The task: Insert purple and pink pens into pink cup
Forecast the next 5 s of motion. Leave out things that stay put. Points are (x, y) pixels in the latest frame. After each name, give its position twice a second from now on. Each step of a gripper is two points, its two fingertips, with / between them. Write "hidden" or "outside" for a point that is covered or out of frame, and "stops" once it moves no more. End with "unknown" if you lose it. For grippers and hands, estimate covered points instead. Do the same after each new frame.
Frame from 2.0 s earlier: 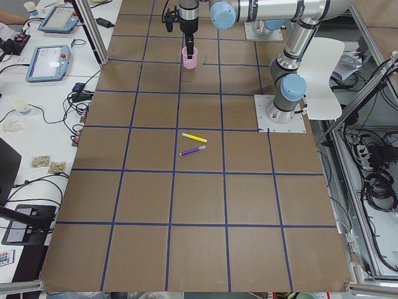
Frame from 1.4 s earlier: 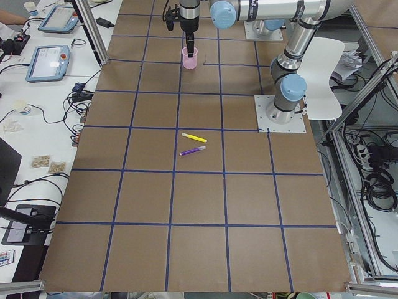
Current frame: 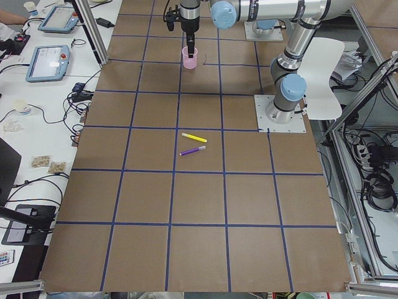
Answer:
left gripper: (191, 57)/(191, 53) (191, 57)/(191, 52) (193, 57)/(193, 53) (195, 58)/(195, 54) (198, 58)/(197, 54) (199, 59)/(198, 54) (201, 59)/(200, 55) (201, 60)/(200, 55) (201, 60)/(200, 55) (201, 60)/(200, 55) (197, 86)/(195, 81)

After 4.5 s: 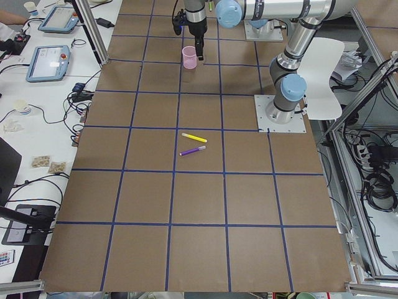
purple pen: (192, 151) (192, 151) (192, 151) (192, 151) (192, 151) (192, 151) (192, 151) (192, 151) (186, 144) (171, 124) (159, 89)
pink pen: hidden hidden (186, 26) (187, 33) (190, 46) (190, 53) (190, 55) (190, 55) (190, 55) (190, 55) hidden
left gripper: (201, 60)/(200, 55) (197, 86)/(195, 81) (193, 112)/(190, 106) (190, 135)/(187, 128) (189, 156)/(185, 148) (187, 162)/(183, 154) (187, 163)/(183, 155) (186, 163)/(183, 156) (179, 153)/(177, 149) (162, 130)/(161, 125) (150, 92)/(150, 88)
right gripper: outside outside (185, 18)/(188, 18) (186, 25)/(190, 25) (189, 37)/(193, 37) (184, 39)/(194, 40) (184, 19)/(191, 17) (184, 6)/(188, 1) outside outside outside

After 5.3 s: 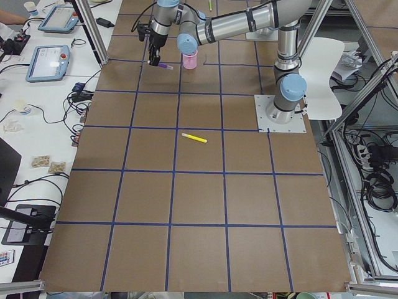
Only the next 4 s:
purple pen: (160, 65) (170, 57) (179, 48) (184, 52) (186, 55) stops
left gripper: (153, 65)/(154, 62) (163, 57)/(164, 54) (172, 48)/(174, 46) (178, 50)/(180, 48) (179, 53)/(182, 50) (177, 54)/(181, 49) (177, 54)/(181, 49) (182, 55)/(184, 50) (187, 55)/(187, 51)

